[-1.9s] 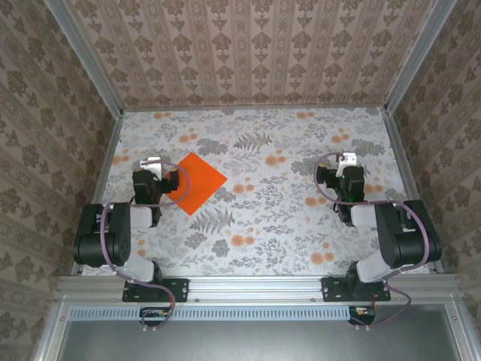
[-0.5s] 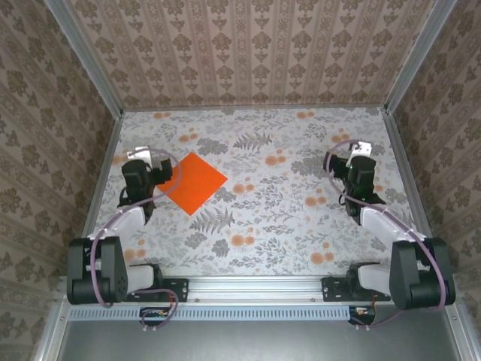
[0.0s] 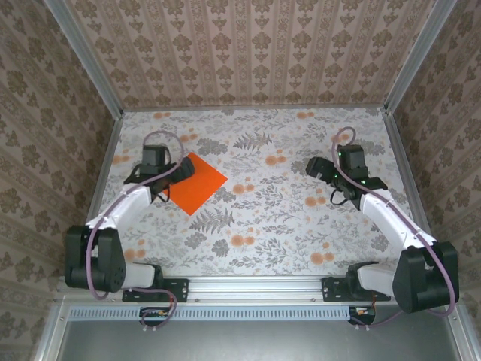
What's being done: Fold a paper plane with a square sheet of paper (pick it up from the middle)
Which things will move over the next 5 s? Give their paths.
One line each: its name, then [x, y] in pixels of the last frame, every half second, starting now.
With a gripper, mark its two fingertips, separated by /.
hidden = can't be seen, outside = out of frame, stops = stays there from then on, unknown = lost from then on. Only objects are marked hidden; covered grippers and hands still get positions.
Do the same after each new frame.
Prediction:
orange paper sheet: [191, 183] [191, 183] [225, 186] [247, 195] [247, 195] [247, 195] [248, 195] [248, 195] [244, 196] [234, 193] [233, 194]
robot's left gripper: [164, 176]/[187, 166] [188, 185]/[207, 175] [225, 188]/[245, 182] [235, 189]/[255, 181] [176, 182]/[193, 166] [171, 192]/[187, 174] [173, 193]/[189, 176] [175, 195]/[190, 177] [180, 196]/[196, 179] [204, 196]/[217, 182] [221, 197]/[229, 186]
robot's right gripper: [312, 166]/[335, 175] [293, 180]/[315, 189] [294, 181]/[316, 191] [287, 184]/[307, 192] [239, 193]/[262, 189] [237, 201]/[259, 194] [237, 202]/[258, 196] [239, 201]/[256, 197] [241, 202]/[250, 201] [230, 190]/[236, 193] [234, 193]/[239, 198]

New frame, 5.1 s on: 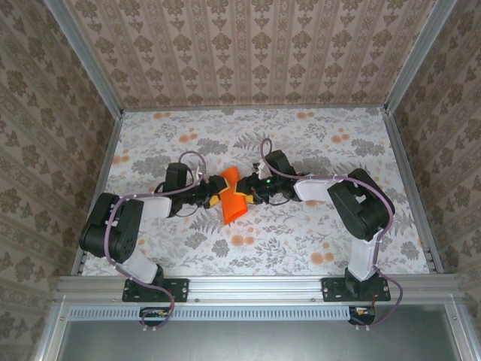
orange paper sheet: [233, 195] [234, 198] [234, 200] [233, 203] stops
robot's left gripper: [222, 196]/[229, 186] [224, 188]/[226, 185] [225, 192]/[225, 192] [223, 200]/[223, 199] [221, 201]/[221, 201] [213, 200]/[221, 194] [195, 202]/[210, 191] [195, 200]/[214, 187] [209, 201]/[225, 192] [218, 200]/[228, 195] [228, 201]/[235, 198]
robot's right gripper: [234, 192]/[239, 197] [235, 191]/[241, 197] [240, 196]/[253, 203] [240, 199]/[253, 204] [237, 202]/[247, 205] [242, 204]/[250, 206] stops

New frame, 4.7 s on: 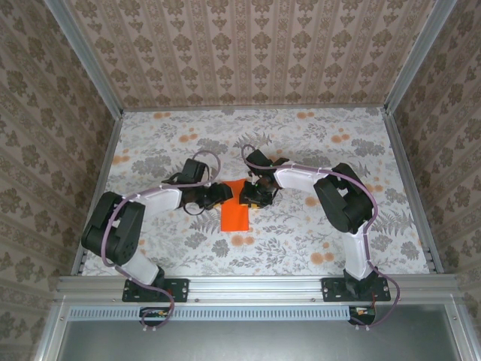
robot's left gripper: [223, 201]/[231, 197] [229, 203]/[235, 200] [229, 206]/[232, 204] [230, 206]/[230, 206] stops
robot's right gripper: [245, 205]/[252, 207] [245, 205]/[252, 207] [245, 205]/[252, 207] [254, 201]/[265, 203] [246, 192]/[246, 192] [239, 202]/[239, 202] [243, 206]/[243, 206] [259, 203]/[259, 203] [242, 200]/[242, 201] [253, 200]/[253, 200] [241, 195]/[241, 195]

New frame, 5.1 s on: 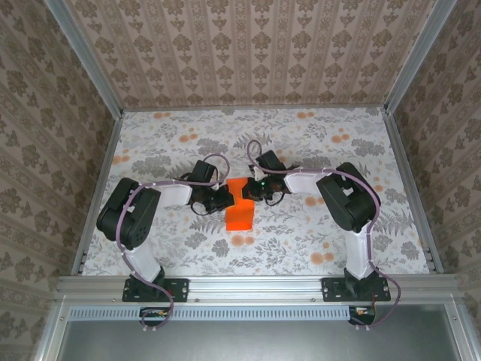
robot's right gripper: [243, 197]/[243, 197] [254, 189]/[254, 189] [243, 191]/[243, 191] [255, 177]/[256, 177] [251, 198]/[251, 198] [242, 211]/[243, 211] [246, 217]/[246, 217] [245, 218]/[245, 218] [244, 224]/[244, 224] [252, 226]/[252, 226] [244, 215]/[244, 215]

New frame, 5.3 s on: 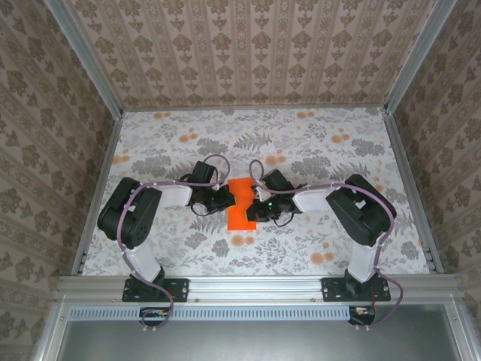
robot's left gripper: [234, 207]/[234, 207] [234, 207]/[234, 207] [234, 207]/[234, 207] [234, 205]/[235, 205] [234, 203]/[235, 203] [245, 204]/[245, 204] [248, 210]/[248, 210] [247, 213]/[247, 213] stops
robot's right gripper: [247, 219]/[247, 219] [258, 223]/[258, 223] [244, 220]/[244, 220] [255, 230]/[255, 230] [251, 199]/[251, 199] [250, 203]/[250, 203] [250, 202]/[250, 202] [250, 194]/[250, 194] [250, 186]/[250, 186] [253, 176]/[253, 176] [249, 185]/[249, 185]

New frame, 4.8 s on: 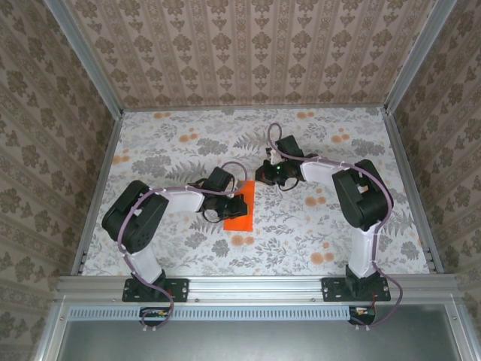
robot's left gripper: [246, 214]/[246, 214] [246, 214]/[246, 214] [254, 202]/[254, 202] [255, 206]/[255, 206] [255, 209]/[255, 209] [256, 216]/[256, 216] [256, 223]/[256, 223] [255, 233]/[256, 233] [228, 212]/[237, 209] [213, 217]/[230, 207] [217, 226]/[235, 214]
robot's right gripper: [254, 180]/[254, 180] [249, 192]/[249, 192] [249, 192]/[249, 192] [249, 192]/[249, 192] [249, 192]/[250, 192] [249, 193]/[249, 193] [249, 193]/[249, 193] [248, 192]/[248, 192] [249, 190]/[250, 190] [248, 187]/[255, 189] [244, 183]/[251, 185]

